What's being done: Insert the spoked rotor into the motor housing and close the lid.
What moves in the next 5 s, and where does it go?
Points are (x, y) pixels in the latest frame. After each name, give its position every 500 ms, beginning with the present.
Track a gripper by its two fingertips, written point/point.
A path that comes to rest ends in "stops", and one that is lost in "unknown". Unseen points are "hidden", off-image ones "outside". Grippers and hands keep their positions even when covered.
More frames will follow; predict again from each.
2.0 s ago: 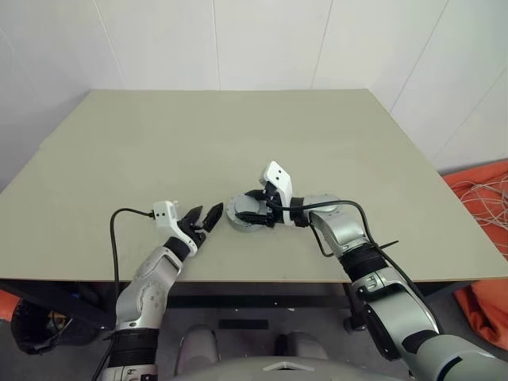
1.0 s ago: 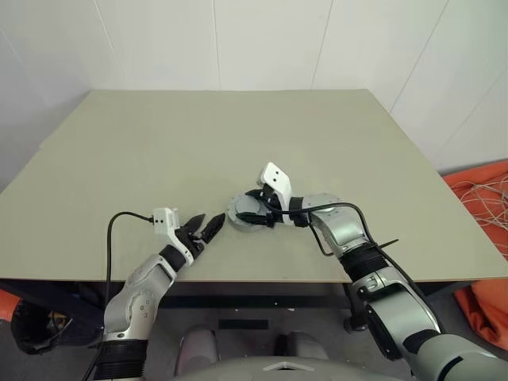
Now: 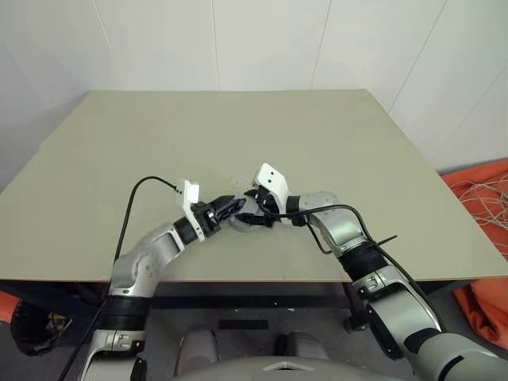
right gripper: (235, 216)/(244, 194) (234, 216)/(244, 194) (233, 216)/(243, 194) (233, 217)/(243, 194) (234, 217)/(247, 191) (261, 212)/(279, 196) (269, 205)/(288, 200) (264, 205)/(282, 208) (259, 204)/(275, 215) (254, 200)/(269, 220) (251, 197)/(263, 222)

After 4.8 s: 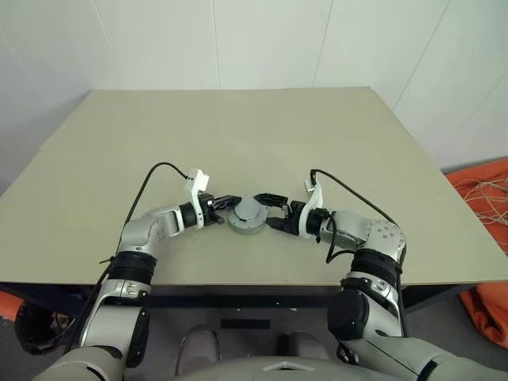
grey round motor lid: (248, 211) (242, 211) (241, 211) (240, 210) (238, 210) (237, 210) (234, 200) (226, 183) (221, 179) (221, 183) (222, 184)
grey cylindrical motor housing: (248, 217) (243, 218) (242, 218) (240, 216) (239, 216) (238, 216) (235, 207) (227, 190) (222, 186) (222, 190) (223, 192)
left gripper: (236, 204)/(242, 198) (234, 203)/(240, 196) (233, 202)/(240, 195) (232, 202)/(238, 194) (231, 201)/(238, 193) (222, 187)/(227, 178) (210, 194)/(213, 183) (211, 216)/(208, 201) (216, 199)/(210, 179) (215, 194)/(213, 174) (216, 196)/(215, 178)
right gripper: (253, 197)/(265, 221) (248, 198)/(260, 224) (248, 203)/(259, 223) (250, 205)/(258, 219) (250, 207)/(257, 219) (249, 207)/(257, 219) (247, 197)/(254, 210) (240, 181)/(247, 195) (235, 178)/(242, 192) (234, 182)/(241, 194) (239, 175)/(245, 195)

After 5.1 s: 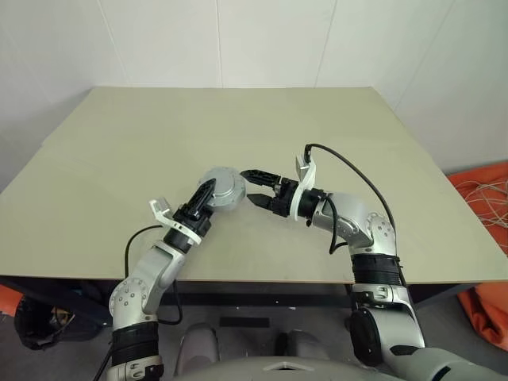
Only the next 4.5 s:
grey round motor lid: (222, 185) (172, 187) (147, 187) (146, 194) (148, 199) (150, 209) (151, 211) (152, 212) (150, 213) (147, 214)
grey cylindrical motor housing: (223, 192) (173, 193) (149, 192) (147, 198) (149, 204) (151, 213) (152, 214) (152, 215) (151, 216) (148, 217)
left gripper: (217, 197)/(215, 179) (169, 198)/(166, 181) (145, 197)/(141, 181) (143, 202)/(139, 187) (144, 207)/(141, 192) (148, 215)/(147, 198) (165, 214)/(178, 204) (170, 208)/(197, 206) (148, 201)/(183, 203) (147, 196)/(183, 198)
right gripper: (240, 173)/(246, 195) (266, 180)/(278, 203) (260, 163)/(268, 186) (253, 173)/(263, 190) (252, 179)/(263, 194) (251, 182)/(263, 197) (258, 188)/(276, 191) (271, 190)/(294, 182) (296, 200)/(325, 192) (298, 199)/(329, 191)

